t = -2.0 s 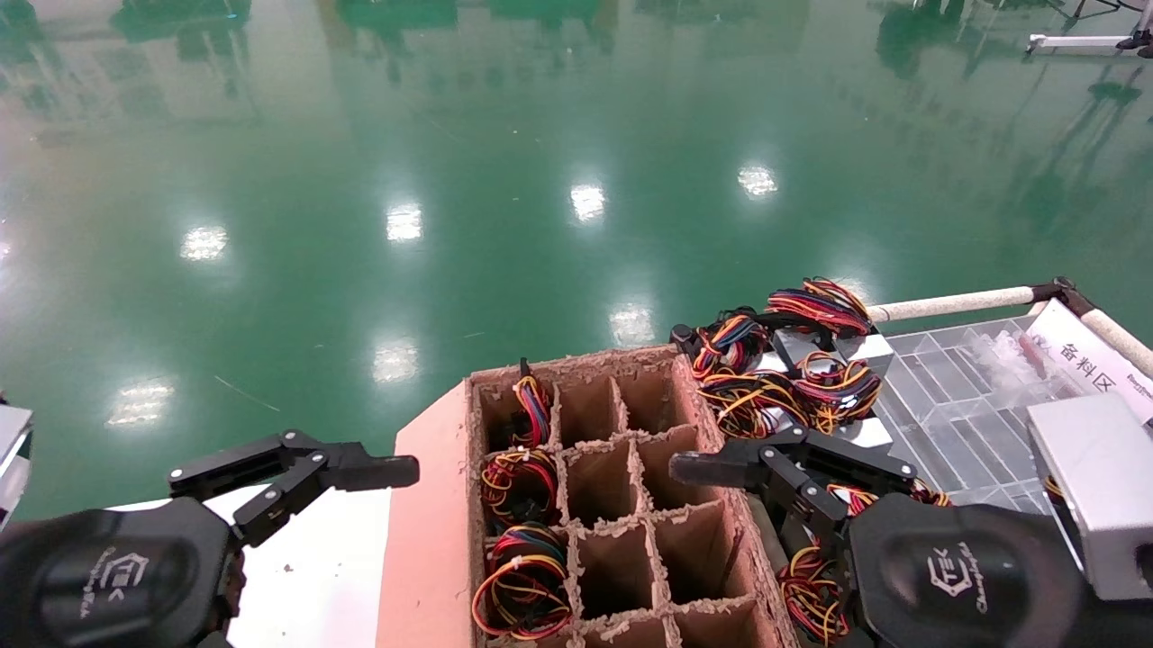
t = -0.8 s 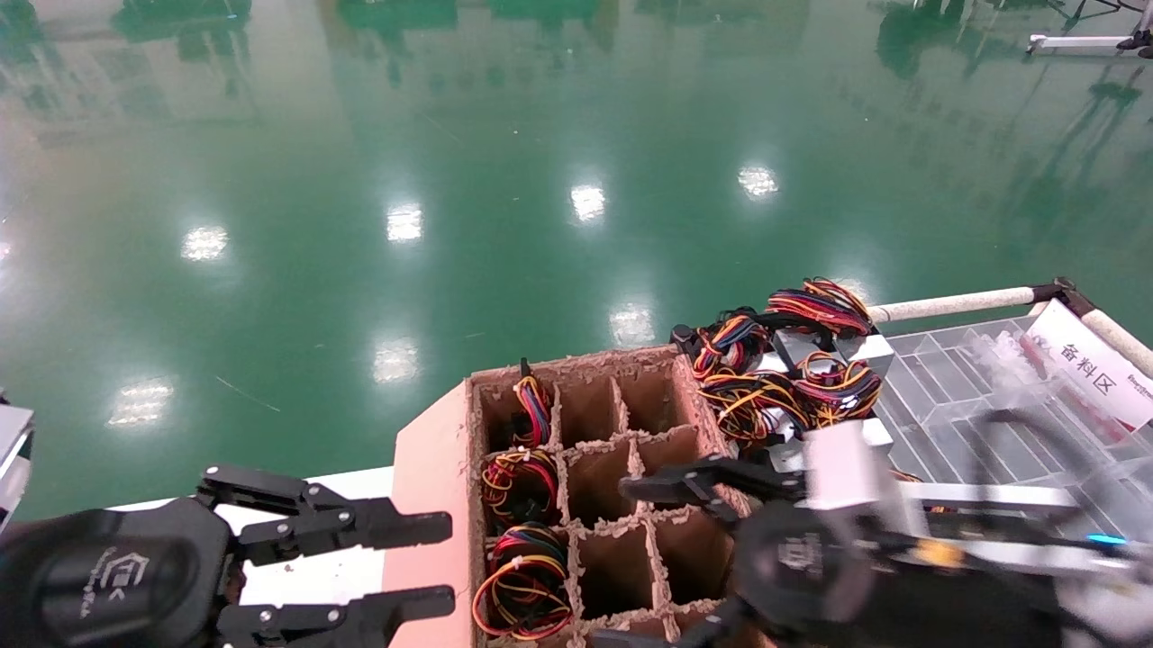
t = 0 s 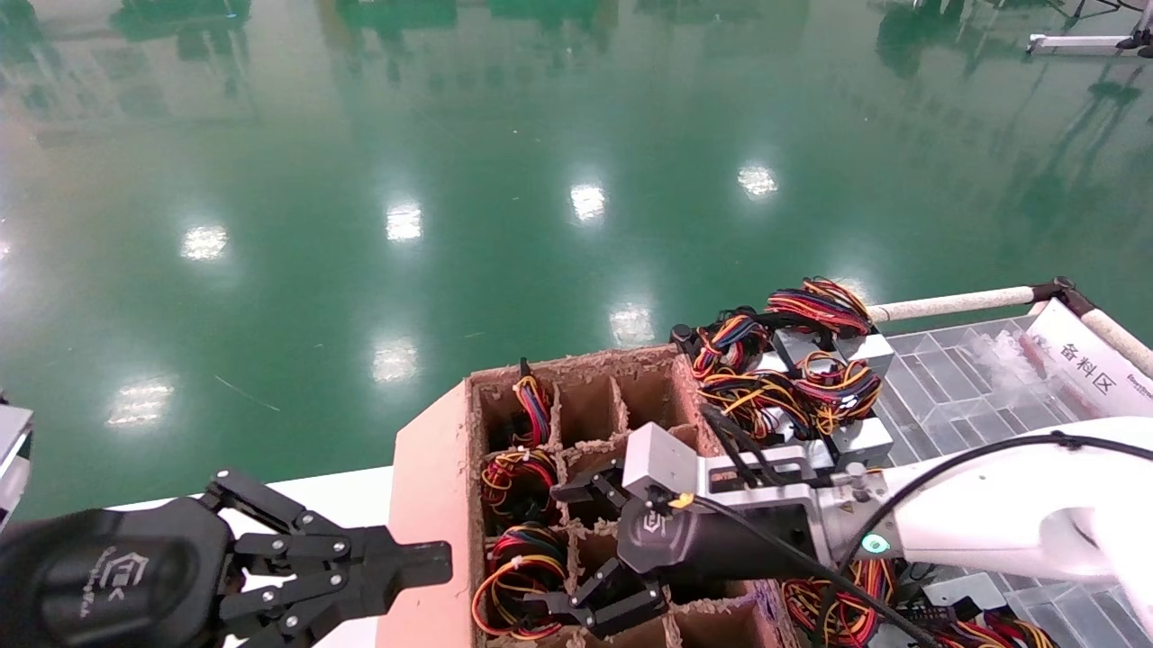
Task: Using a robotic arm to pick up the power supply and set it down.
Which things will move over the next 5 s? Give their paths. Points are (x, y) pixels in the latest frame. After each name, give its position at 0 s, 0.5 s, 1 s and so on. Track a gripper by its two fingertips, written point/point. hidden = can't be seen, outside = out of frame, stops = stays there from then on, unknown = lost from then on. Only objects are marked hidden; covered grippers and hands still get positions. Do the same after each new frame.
gray power supply with colored cables: (524, 583) (524, 583) (524, 583) (524, 583) (526, 558) (530, 495) (616, 277) (839, 232) (922, 258) (973, 303) (962, 333)
robot's left gripper: (448, 563)/(448, 553) (448, 563)/(448, 553) (447, 580)/(446, 537) (435, 626)/(436, 503) outside/(419, 477) outside/(413, 471) stops
robot's right gripper: (545, 596)/(561, 510) (531, 570)/(550, 494) (520, 583)/(535, 526) (524, 577)/(530, 552) (529, 558)/(530, 551) (547, 416)/(549, 411) (651, 199)/(652, 193) (852, 130)/(855, 124) (970, 151)/(973, 144) (1023, 185)/(1025, 178) (1001, 238)/(1002, 232)

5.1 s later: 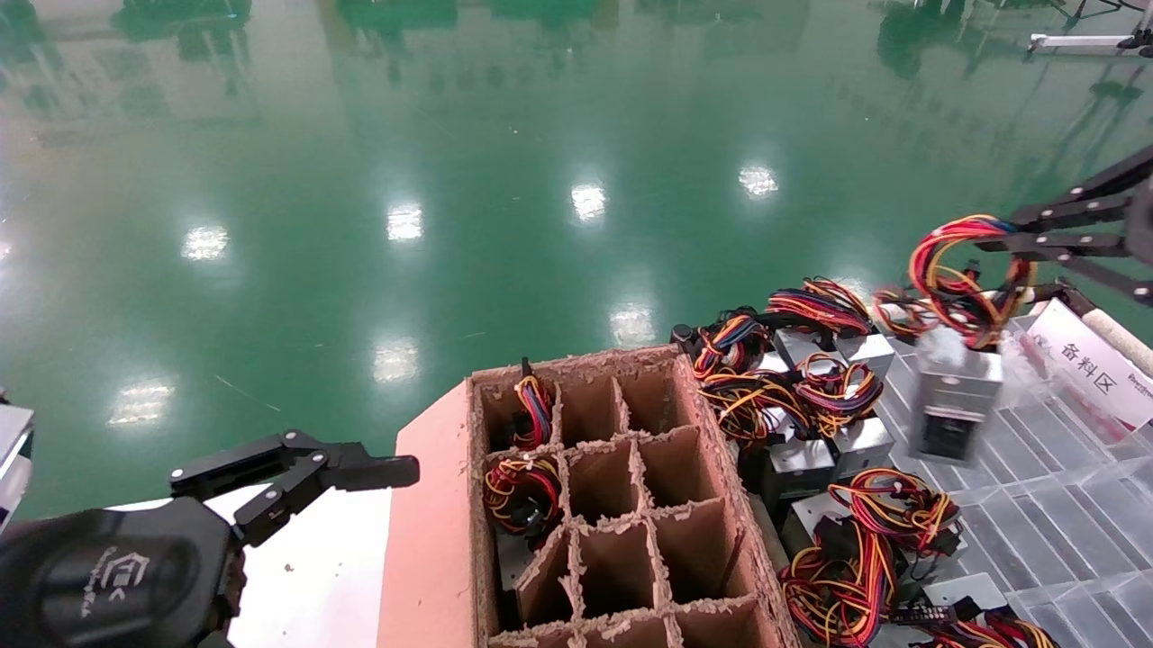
gray power supply with colored cables: (957, 338) (927, 338) (925, 345) (918, 358) (932, 377) (964, 402) (962, 409) (952, 403) (943, 396) (934, 394) (927, 397)
robot's right gripper: (984, 242)/(986, 237) (950, 238)/(953, 234) (958, 257)/(961, 252) (935, 290)/(937, 286) (958, 327)/(961, 323) (1023, 353)/(1026, 348) (1032, 347)/(1035, 343) (1022, 318)/(1024, 314) (1010, 318)/(1012, 314) (954, 337)/(956, 333) (950, 340)/(955, 330)

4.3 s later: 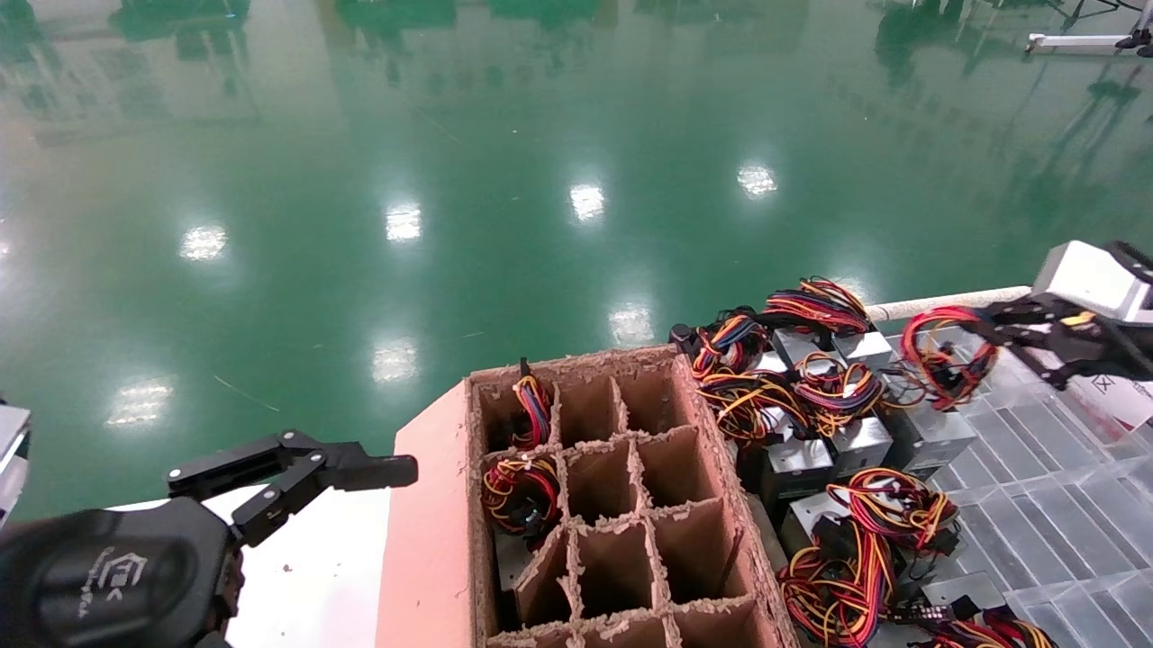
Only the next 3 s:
gray power supply with colored cables: (937, 392) (930, 396) (922, 400) (915, 403) (915, 403) hidden (915, 403)
robot's right gripper: (972, 330)/(974, 327) (948, 341)/(951, 335) (959, 328)/(971, 303) (949, 303)/(980, 250) (847, 337)/(881, 267) (767, 393)/(794, 312) (710, 499)/(726, 391)

